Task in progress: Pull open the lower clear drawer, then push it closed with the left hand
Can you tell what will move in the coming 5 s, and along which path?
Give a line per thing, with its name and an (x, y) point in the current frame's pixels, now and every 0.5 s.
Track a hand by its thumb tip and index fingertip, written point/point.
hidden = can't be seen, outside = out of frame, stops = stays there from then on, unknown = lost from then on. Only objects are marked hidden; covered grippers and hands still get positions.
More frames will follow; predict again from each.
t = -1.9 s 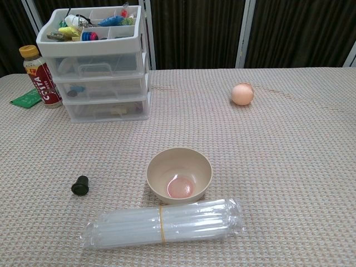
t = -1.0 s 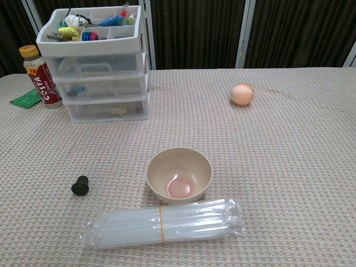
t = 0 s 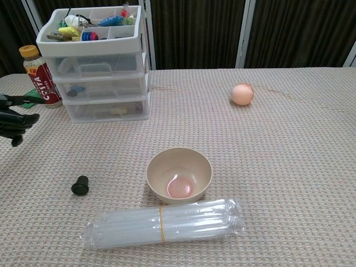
clear plastic drawer: (110, 103) (110, 103) (110, 103) (110, 103) (110, 103) (112, 103) (113, 106) (112, 109) (112, 110) (112, 110) (113, 114)
left robot hand: (38, 116)/(46, 102) (81, 106)/(88, 101) (94, 114)/(99, 110) (108, 119)/(112, 117) (117, 118)/(120, 117) (119, 117)/(123, 116) (121, 122)/(125, 120) (107, 127)/(115, 122) (83, 121)/(100, 115) (68, 120)/(83, 112) (66, 127)/(81, 125)

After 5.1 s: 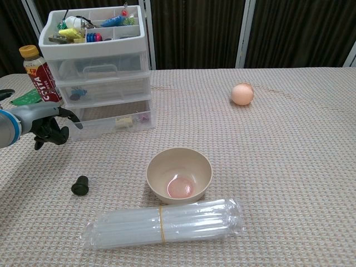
clear plastic drawer: (113, 115) (106, 126) stops
black rubber plug: (81, 186) (81, 186) (81, 186) (81, 186) (81, 186) (81, 186) (82, 185) (82, 184) (91, 142) (101, 113) (116, 126)
left robot hand: (66, 129)/(82, 128) (47, 135)/(67, 135) (60, 154)/(72, 117) (54, 170)/(78, 133) (57, 191)/(83, 162) (68, 199)/(94, 172) (75, 193)/(91, 177) (75, 192)/(91, 176) (85, 150)/(99, 134) (95, 120)/(106, 106) (83, 126)/(105, 99)

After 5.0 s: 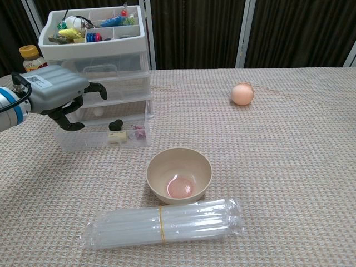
clear plastic drawer: (106, 126) (106, 126) (106, 126) (105, 124) (104, 121) (103, 113) (103, 108) (104, 105) (106, 103) (107, 102) (108, 100)
white drawer organizer: (101, 66) (101, 66) (101, 66) (101, 65) (101, 64) (102, 59) (103, 55) stops
black rubber plug: (116, 126) (121, 126) (115, 125) (117, 125) (116, 122) (115, 115) (115, 109) (115, 107) (115, 104) (116, 103) (118, 100)
left robot hand: (83, 126)/(105, 99) (53, 147)/(85, 138) (55, 168)/(88, 164) (61, 170)/(95, 170) (65, 162)/(96, 161) (70, 154)/(96, 150) (77, 151)/(99, 144) (85, 145)/(106, 138) (92, 145)/(112, 138) (90, 144)/(111, 136) (77, 138)/(101, 130)

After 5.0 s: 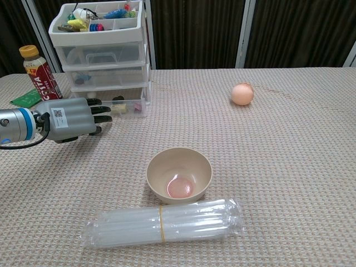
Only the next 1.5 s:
clear plastic drawer: (108, 100) (110, 96) (112, 91) (112, 91)
black rubber plug: (118, 100) (118, 96) (119, 92) (119, 92)
left robot hand: (77, 138)/(101, 130) (78, 135)/(99, 128) (83, 123)/(105, 113) (91, 124)/(115, 113)

